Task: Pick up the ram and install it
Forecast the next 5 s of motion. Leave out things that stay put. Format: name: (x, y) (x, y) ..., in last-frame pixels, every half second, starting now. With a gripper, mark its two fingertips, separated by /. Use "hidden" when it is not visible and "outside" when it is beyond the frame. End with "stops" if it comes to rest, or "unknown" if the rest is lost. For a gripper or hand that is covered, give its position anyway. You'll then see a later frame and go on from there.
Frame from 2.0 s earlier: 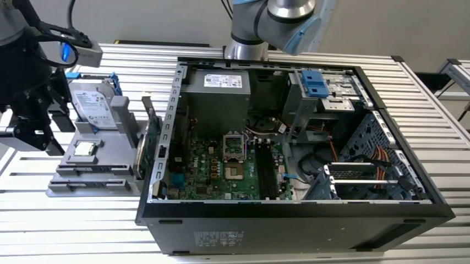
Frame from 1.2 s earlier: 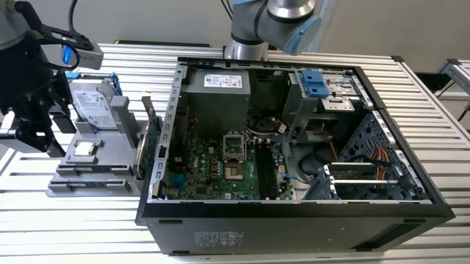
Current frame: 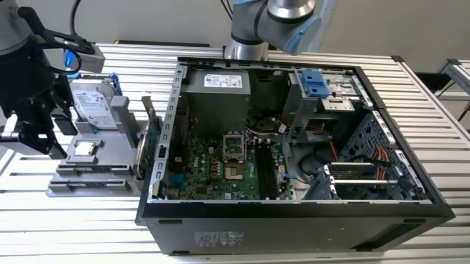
gripper: (73, 121)/(53, 164) (73, 122)/(54, 165) (74, 123)/(55, 166) (75, 125)/(56, 167) (75, 126)/(57, 168) (76, 127)/(58, 169) (77, 128)/(59, 170) (78, 130)/(60, 172) (79, 132)/(61, 173) (80, 133)/(63, 175) (81, 135)/(64, 176)

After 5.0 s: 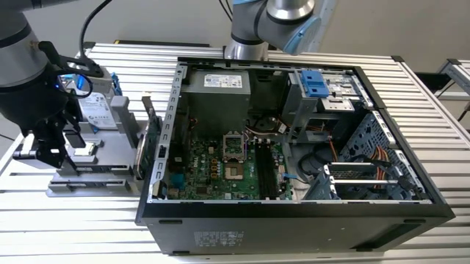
gripper: (81, 135)/(64, 176) (82, 136)/(65, 177) (83, 138)/(66, 179) (83, 139)/(67, 180) (84, 141)/(68, 181) (85, 142)/(69, 183) (85, 144)/(70, 184) (86, 146)/(70, 187) (86, 149)/(70, 190) (87, 151)/(71, 192) (87, 153)/(72, 195)

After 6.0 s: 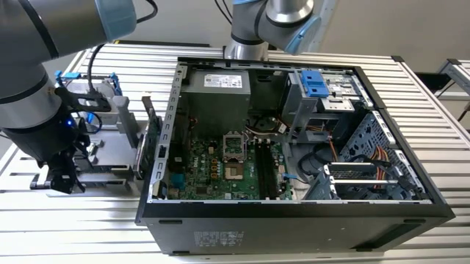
gripper: (88, 158)/(73, 199) (89, 159)/(74, 201) (89, 161)/(75, 202) (90, 162)/(76, 203) (91, 163)/(77, 204) (91, 163)/(78, 203) (92, 162)/(80, 202) stops

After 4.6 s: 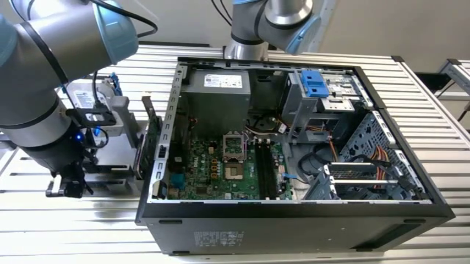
gripper: (94, 161)/(83, 201) (94, 162)/(83, 201) (95, 162)/(83, 202) (92, 183)/(92, 183) (92, 183)/(92, 183) (92, 184)/(92, 184) (92, 184)/(92, 184) (92, 184)/(92, 184) (91, 182)/(91, 182) stops

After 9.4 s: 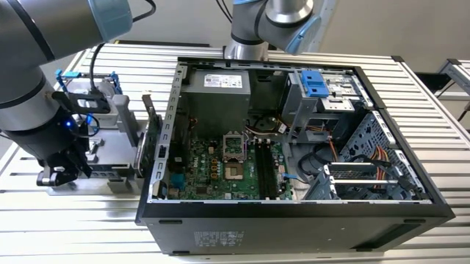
RAM stick: (82, 175) (81, 173) (80, 172) (79, 170) (78, 169) (77, 168) (76, 166) (75, 165) (73, 163) stops
gripper: (85, 174)/(85, 174) (84, 173)/(84, 173) (83, 172)/(83, 172) (82, 171)/(82, 171) (81, 169)/(81, 169) (80, 168)/(80, 168) (79, 166)/(79, 166) (77, 164)/(77, 164) (76, 163)/(76, 163) stops

